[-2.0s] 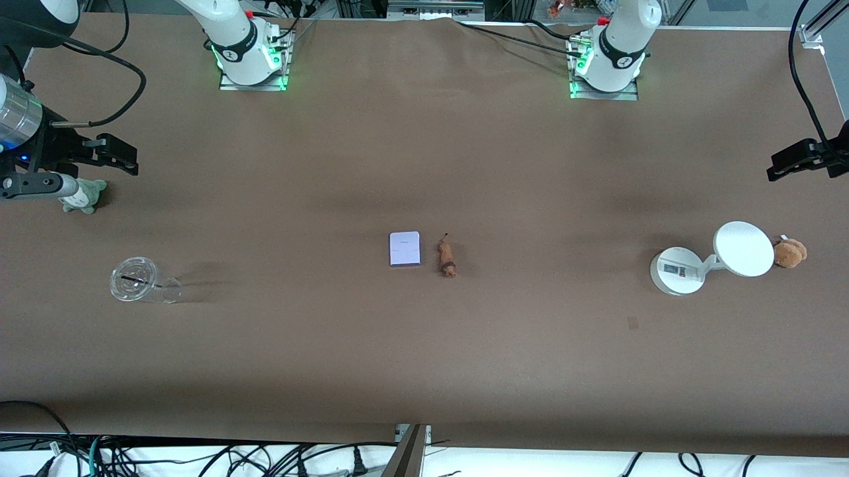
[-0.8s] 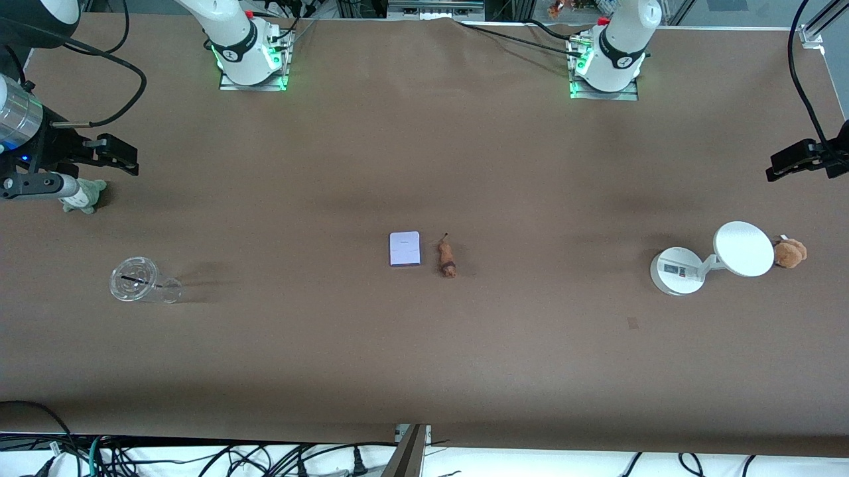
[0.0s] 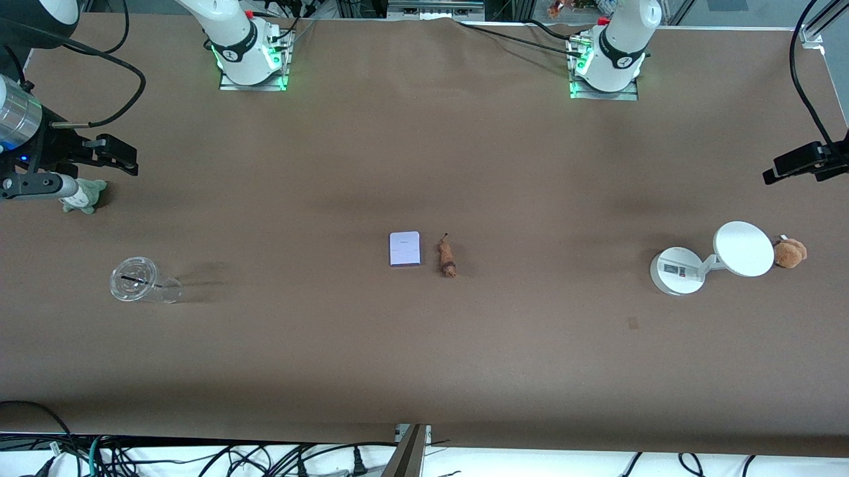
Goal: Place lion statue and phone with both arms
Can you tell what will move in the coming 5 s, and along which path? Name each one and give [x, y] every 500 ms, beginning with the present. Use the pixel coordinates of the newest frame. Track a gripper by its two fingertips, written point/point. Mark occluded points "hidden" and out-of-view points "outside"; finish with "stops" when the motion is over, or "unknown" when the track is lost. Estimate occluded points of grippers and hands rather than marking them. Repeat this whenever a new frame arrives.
robot's left gripper: [766, 179]/[815, 176] [748, 179]/[796, 177] [736, 178]/[786, 178] [647, 208]/[689, 206] [507, 244]/[546, 237] [454, 264]/[490, 255] [425, 260]/[458, 251] [432, 265]/[459, 258] [444, 266]/[456, 262] [500, 283]/[514, 280] [592, 287]/[607, 287]
robot's right gripper: [79, 174]/[134, 171] [79, 174]/[134, 171] [80, 174]/[134, 171] [85, 178]/[139, 176] [89, 182]/[142, 179] [109, 197]/[159, 194] [150, 239]/[195, 234] [206, 262]/[246, 253] [214, 262]/[254, 253] [234, 268]/[274, 259] [300, 264]/[339, 261]

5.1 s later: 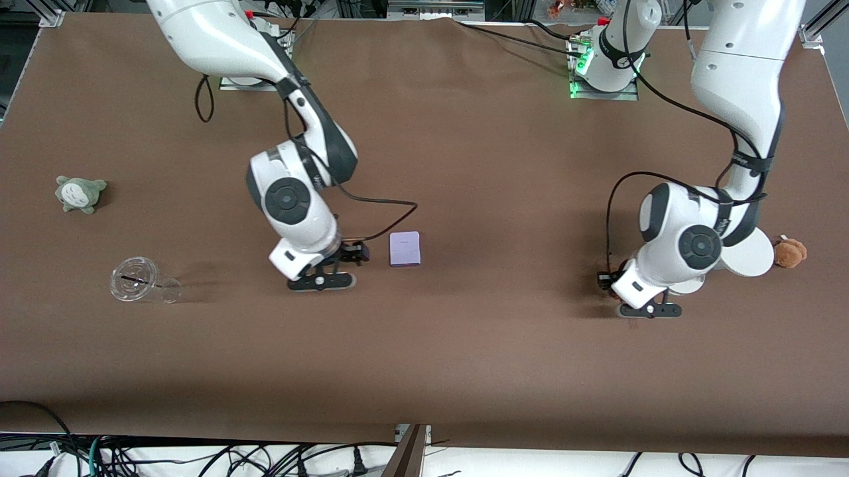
lavender folded phone: [405, 248] [405, 248] [405, 248] hidden hidden hidden [314, 280] [231, 289] [221, 286] [218, 289] [215, 290]
robot's left gripper: [606, 286]/[620, 286] [603, 284]/[617, 284] [601, 283]/[616, 284] [598, 283]/[633, 284] [631, 240]/[677, 243] [694, 177]/[749, 177] [731, 152]/[789, 150] [742, 128]/[796, 125] [745, 131]/[798, 127] [753, 129]/[807, 126] [753, 132]/[808, 129]
robot's right gripper: [321, 265]/[359, 262] [377, 254]/[412, 255] [385, 255]/[419, 255] [389, 254]/[423, 253] [390, 253]/[424, 252] [389, 259]/[419, 258] [289, 286]/[323, 286] [212, 289]/[245, 289] [203, 290]/[235, 289] stops

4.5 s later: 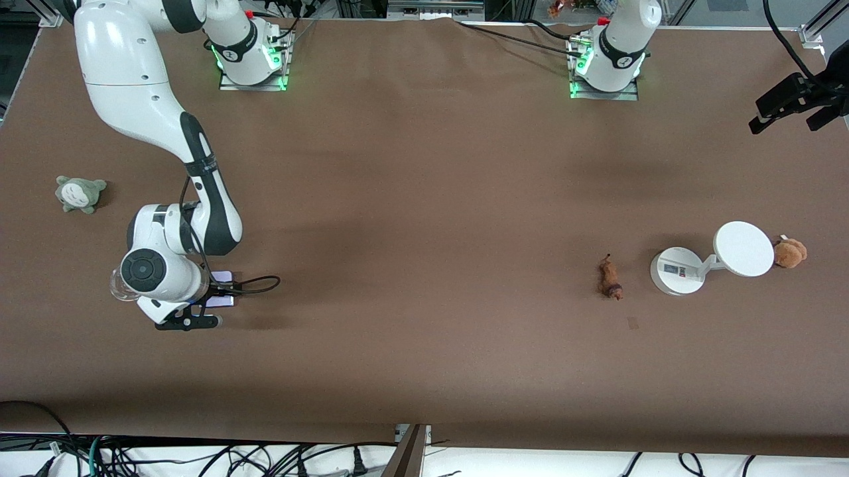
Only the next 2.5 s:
robot's left gripper: [753, 129]/[807, 126] [753, 132]/[808, 129] [747, 138]/[802, 137] [746, 146]/[802, 147] [748, 160]/[804, 162] [745, 167]/[800, 169]
robot's right gripper: [200, 293]/[232, 292] [198, 294]/[230, 293] [191, 298]/[227, 296] [165, 311]/[207, 309] [132, 262]/[180, 260] [105, 188]/[157, 184]

